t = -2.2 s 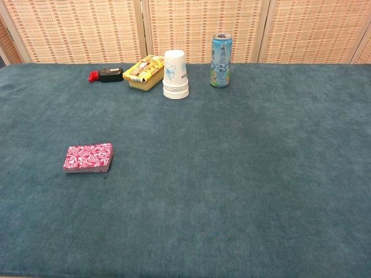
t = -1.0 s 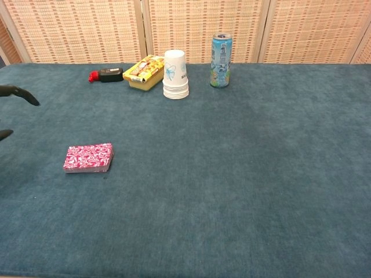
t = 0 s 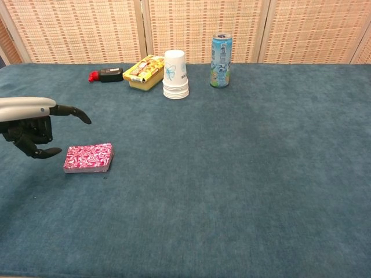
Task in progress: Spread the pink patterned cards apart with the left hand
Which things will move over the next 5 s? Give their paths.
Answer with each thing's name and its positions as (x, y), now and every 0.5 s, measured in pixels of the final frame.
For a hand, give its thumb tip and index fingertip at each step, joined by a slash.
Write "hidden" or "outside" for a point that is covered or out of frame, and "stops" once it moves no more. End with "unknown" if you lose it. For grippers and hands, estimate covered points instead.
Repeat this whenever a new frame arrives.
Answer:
pink patterned cards: (88, 156) (88, 156) (88, 156) (88, 156) (88, 157) (88, 160) (89, 159) (88, 160) (82, 156) (60, 145) (35, 145)
left robot hand: (61, 150)/(90, 123) (68, 165)/(94, 134) (74, 169)/(96, 135) (78, 169)/(97, 139) (81, 168)/(98, 144) (81, 171)/(97, 147) (81, 173)/(99, 138) (81, 173)/(96, 150) (76, 169)/(91, 145) (53, 158)/(70, 135) (26, 158)/(44, 136)

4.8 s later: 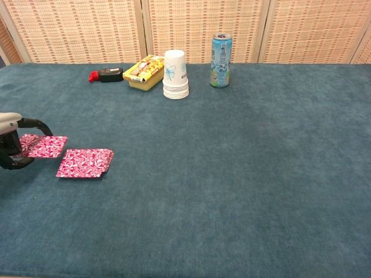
pink patterned cards: (42, 146) (24, 145) (29, 147) stops
left robot hand: (34, 159)/(52, 136) (15, 156)/(32, 136) (20, 158)/(36, 137) (11, 155)/(33, 122) (29, 163)/(56, 122) (64, 175)/(88, 134) (74, 182)/(94, 141) (84, 180)/(101, 138) (88, 179)/(103, 140) (86, 177)/(100, 148) (86, 178)/(99, 149)

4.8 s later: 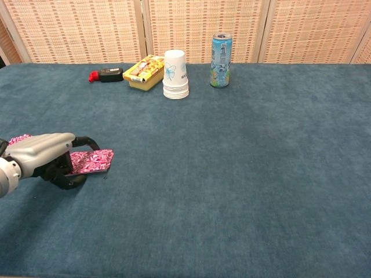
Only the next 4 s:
pink patterned cards: (87, 162) (87, 163) (86, 163) (82, 159) (45, 151) (16, 162) (4, 172) stops
left robot hand: (86, 177)/(99, 151) (85, 179)/(100, 146) (84, 177)/(98, 152) (81, 172)/(95, 147) (43, 165)/(60, 139) (11, 176)/(32, 149) (1, 187)/(17, 161) (0, 183)/(17, 149) (0, 178)/(20, 134)

